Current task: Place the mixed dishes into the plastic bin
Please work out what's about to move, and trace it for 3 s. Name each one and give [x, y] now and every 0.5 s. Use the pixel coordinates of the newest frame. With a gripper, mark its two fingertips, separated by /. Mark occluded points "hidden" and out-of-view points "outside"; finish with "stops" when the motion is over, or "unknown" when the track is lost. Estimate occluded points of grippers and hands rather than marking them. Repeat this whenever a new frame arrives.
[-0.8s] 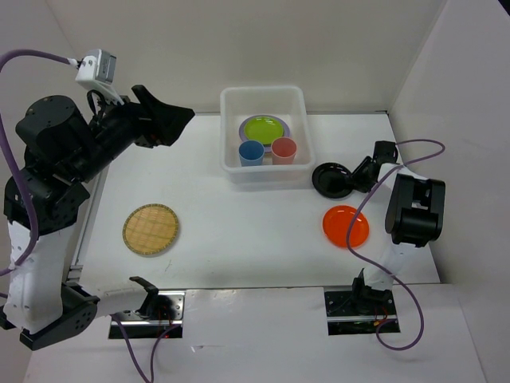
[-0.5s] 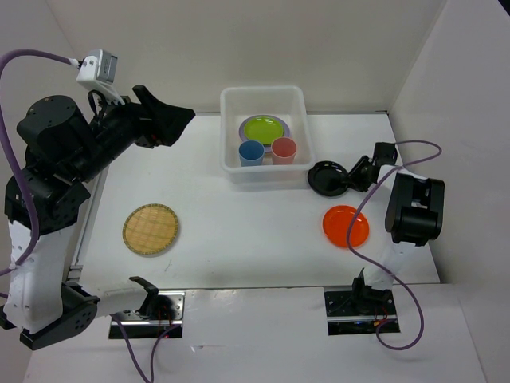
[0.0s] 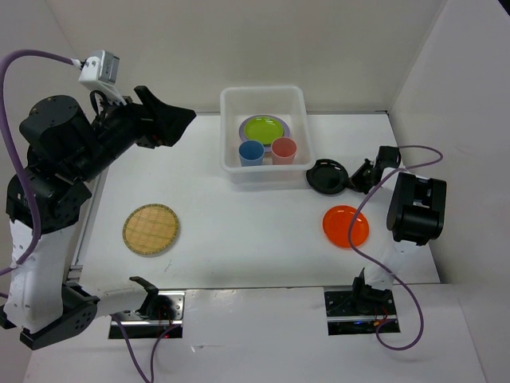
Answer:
black plate: [327, 176] [331, 177] [339, 164] [325, 135] [304, 106] [273, 110] [262, 128]
robot's left gripper: [170, 110]/[194, 112] [173, 114]/[196, 115] [170, 115]/[194, 117] [171, 117]/[194, 119] [173, 119]/[195, 121] [177, 122]/[199, 124] [175, 125]/[197, 127]
robot's right gripper: [344, 185]/[345, 185] [347, 184]/[347, 184] [357, 173]/[357, 173] [367, 152]/[367, 152] [319, 115]/[319, 115] [290, 112]/[290, 112] [279, 131]/[279, 131]

